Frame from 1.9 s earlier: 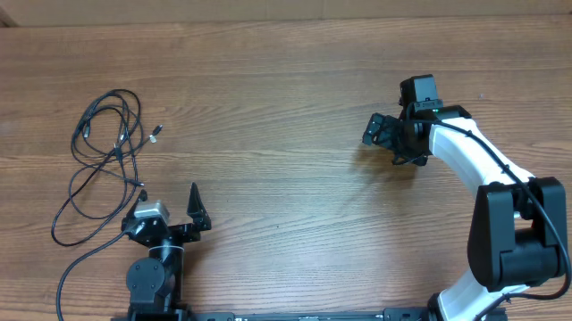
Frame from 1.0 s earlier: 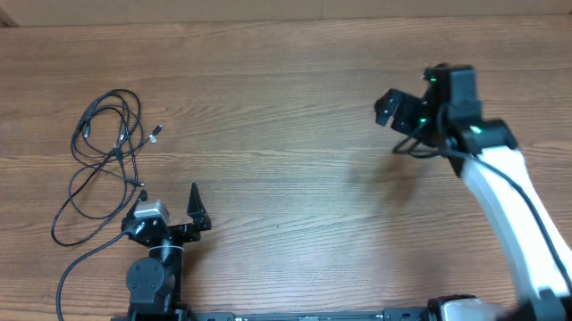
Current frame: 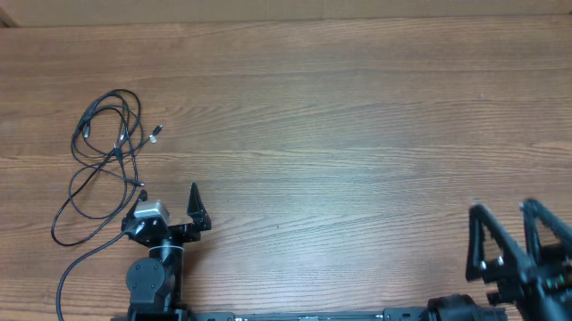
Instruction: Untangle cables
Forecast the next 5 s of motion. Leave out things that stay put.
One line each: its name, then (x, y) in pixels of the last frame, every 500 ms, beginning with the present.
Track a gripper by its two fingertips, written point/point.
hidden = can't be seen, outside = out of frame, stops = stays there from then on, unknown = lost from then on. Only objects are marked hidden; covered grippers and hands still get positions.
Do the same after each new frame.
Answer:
robot's right gripper: (477, 208)/(525, 201) (469, 220)/(515, 210) (473, 189)/(520, 172) (439, 175)/(480, 167) (412, 179)/(453, 180) (409, 180)/(454, 179) (409, 180)/(454, 179) (402, 184)/(449, 177) stops

